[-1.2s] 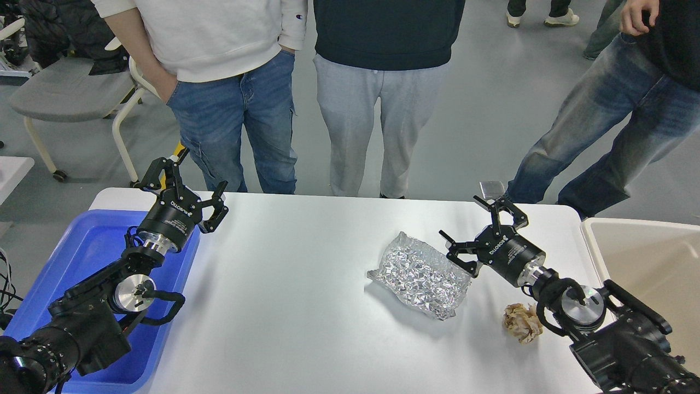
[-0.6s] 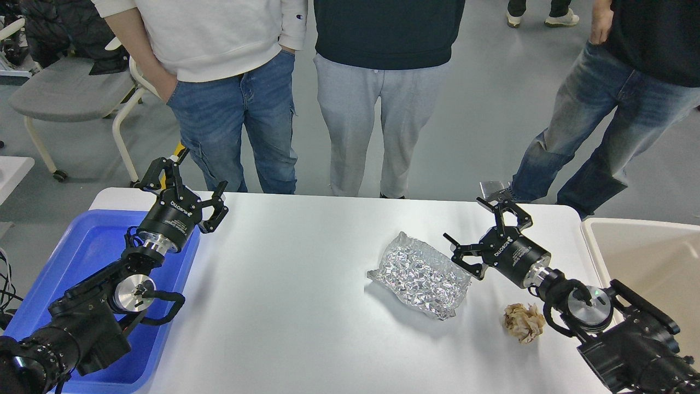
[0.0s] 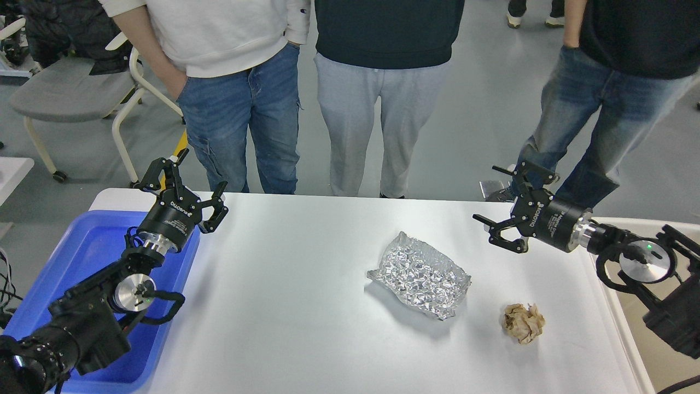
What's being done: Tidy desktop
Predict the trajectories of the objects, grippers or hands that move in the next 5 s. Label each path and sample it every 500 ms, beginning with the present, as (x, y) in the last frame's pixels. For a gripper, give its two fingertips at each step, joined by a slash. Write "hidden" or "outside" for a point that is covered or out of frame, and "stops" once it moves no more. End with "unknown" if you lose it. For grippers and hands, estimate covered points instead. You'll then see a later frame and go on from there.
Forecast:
crumpled silver foil bag: (420, 276) (420, 276) (420, 276) (420, 276) (420, 276) (420, 276) (420, 276) (419, 277) (418, 276) (427, 259) (460, 214)
robot's right gripper: (495, 162)/(477, 206) (457, 166)/(470, 208) (474, 212)/(507, 238) (458, 229)/(490, 256) (445, 256)/(477, 283) (441, 272)/(473, 299) (447, 283)/(464, 297) (455, 292)/(455, 292) (453, 293)/(453, 293) (460, 272)/(460, 272) (489, 223)/(489, 223)

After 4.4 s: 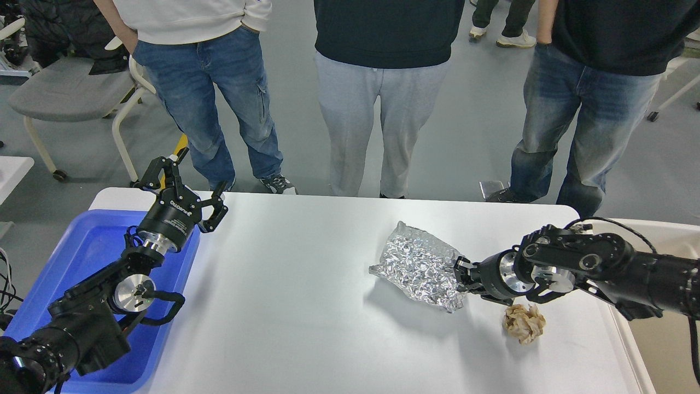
crumpled silver foil bag: (422, 266) (455, 221) (487, 175) (604, 147) (692, 183) (699, 258) (697, 302) hidden hidden hidden hidden
robot's right gripper: (458, 278)/(458, 278) (483, 231)/(483, 231) (530, 189)/(530, 189) (682, 159)/(682, 159) outside outside outside outside outside (647, 119)/(606, 156) (535, 78)/(496, 112)

